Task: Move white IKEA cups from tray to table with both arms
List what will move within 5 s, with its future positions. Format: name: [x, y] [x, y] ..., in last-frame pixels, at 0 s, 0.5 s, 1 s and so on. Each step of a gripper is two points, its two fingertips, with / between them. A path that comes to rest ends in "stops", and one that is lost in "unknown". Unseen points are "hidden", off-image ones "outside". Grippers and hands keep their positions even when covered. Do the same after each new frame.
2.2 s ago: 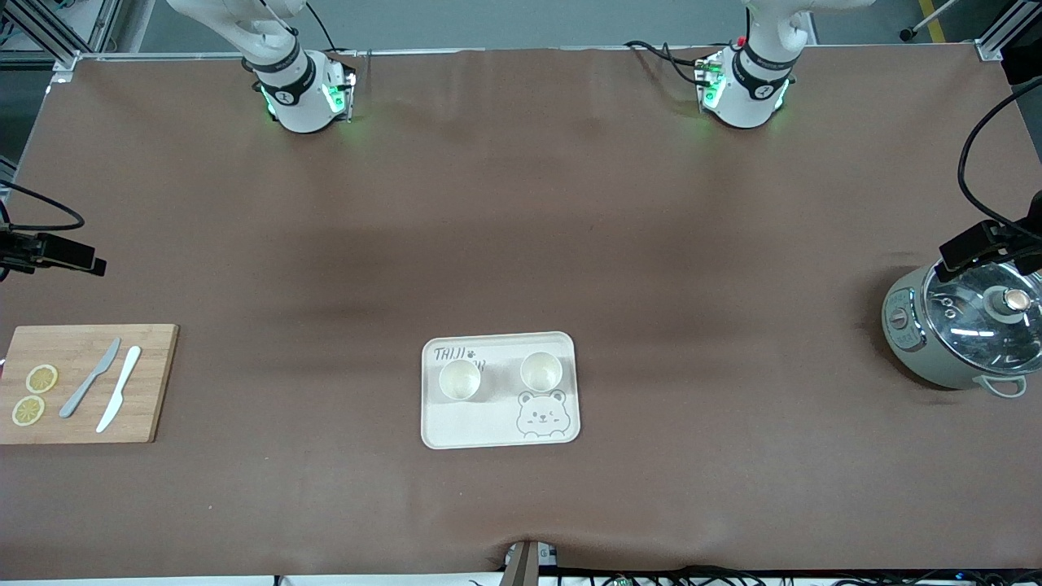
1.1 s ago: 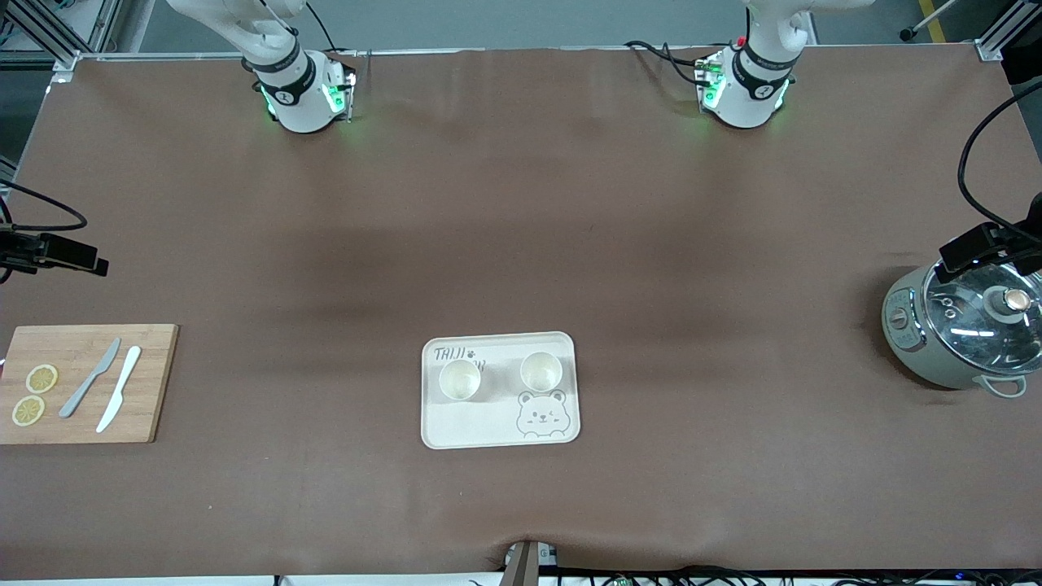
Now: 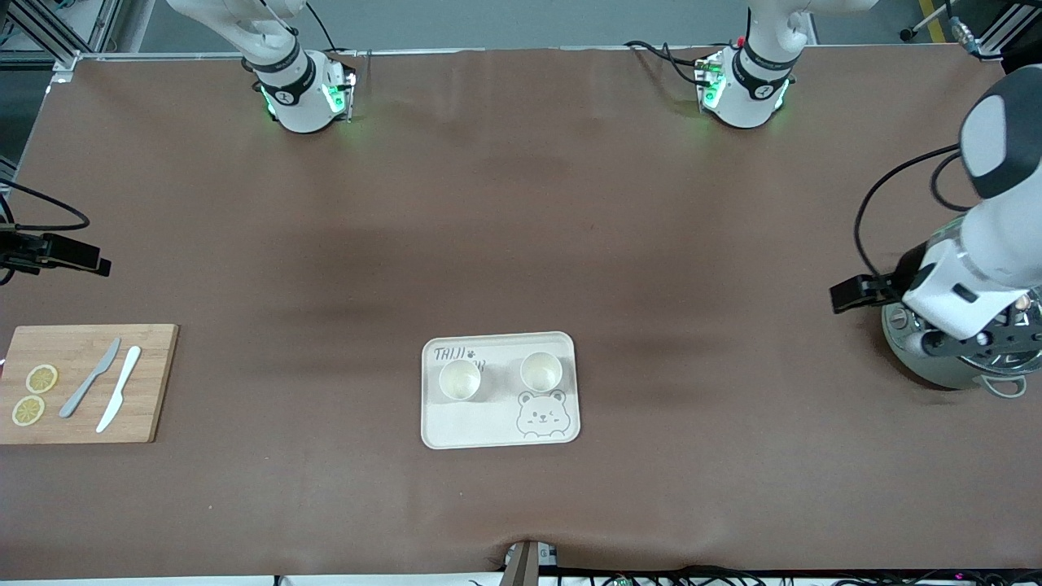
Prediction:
white cup: [541, 371] [541, 371] [541, 371] [541, 371] [541, 371] [541, 371] [541, 371] [542, 372] [555, 380] [589, 389] [638, 398]
robot's left gripper: [838, 307]/[902, 302] [749, 343]/[803, 326] [658, 369]/[704, 345] [582, 381]/[624, 358] [550, 373]/[591, 354] [541, 370]/[581, 353] [544, 370]/[572, 357] [559, 368]/[560, 367] [567, 374]/[568, 374] [602, 382]/[603, 381] [653, 390]/[654, 389]
robot's right gripper: [44, 269]/[108, 270] [96, 298]/[159, 295] [177, 333]/[237, 329] [259, 349]/[315, 350] [329, 360]/[380, 365] [376, 357]/[424, 364] [396, 362]/[442, 370] [406, 362]/[452, 369] [416, 364]/[461, 370] [421, 372]/[464, 379] [422, 375]/[465, 382]

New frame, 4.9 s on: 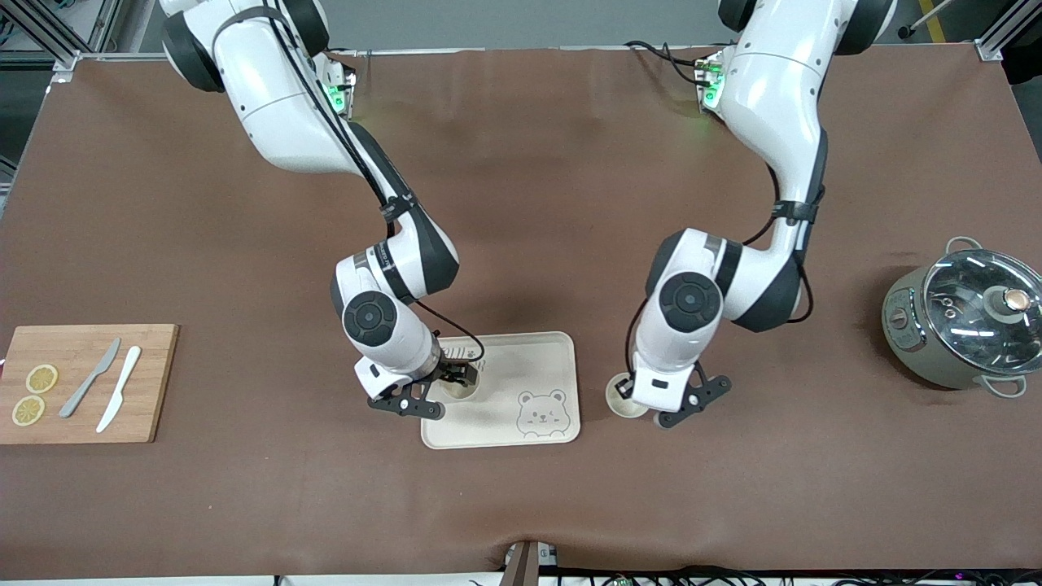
white cup: [459, 379] [459, 379] [459, 379] [459, 379] [459, 379] [459, 379] [457, 375] [403, 362] [315, 343] [239, 352] [195, 368]
white cup: [627, 396] [676, 406] [736, 416] [787, 420] [803, 419] [799, 417] [799, 412] stops
robot's left gripper: [641, 388]/[642, 387] [688, 397]/[689, 396] [747, 407]/[748, 406] [812, 411]/[813, 410] [818, 408]/[819, 407] [812, 406]/[814, 405] [807, 410]/[818, 400] [803, 420]/[829, 394] [820, 431]/[852, 398] [855, 433]/[888, 396] [867, 408]/[911, 378]
robot's right gripper: [422, 375]/[465, 381] [422, 376]/[465, 382] [429, 377]/[460, 382] [435, 380]/[457, 383] [443, 382]/[450, 383] [446, 382]/[447, 383] [446, 380]/[448, 381] [417, 357]/[419, 357] [302, 342]/[303, 342] [201, 350]/[203, 350] [171, 378]/[173, 378]

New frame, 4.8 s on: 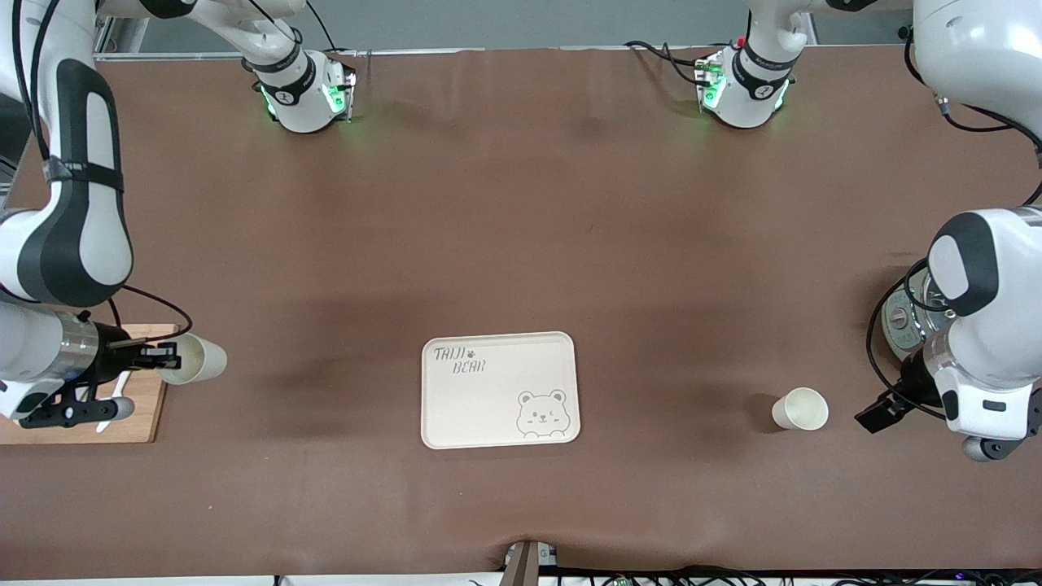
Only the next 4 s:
white cup: [194, 360] [197, 381] [222, 386] [229, 386] [235, 387] stops
robot's left gripper: [863, 421]/[902, 387] [874, 387]/[923, 361] [889, 338]/[947, 319] [907, 299]/[973, 287] [905, 288]/[973, 278] [920, 288]/[987, 278] [917, 287]/[982, 279] [902, 271]/[971, 266] [907, 269]/[976, 263]
robot's right gripper: [176, 364]/[178, 364] [180, 385]/[182, 384] [208, 388]/[210, 388] [219, 391]/[220, 391] [222, 394]/[229, 393] [198, 398]/[237, 393] [150, 379]/[198, 372] [81, 314]/[137, 311] [47, 275]/[113, 273]

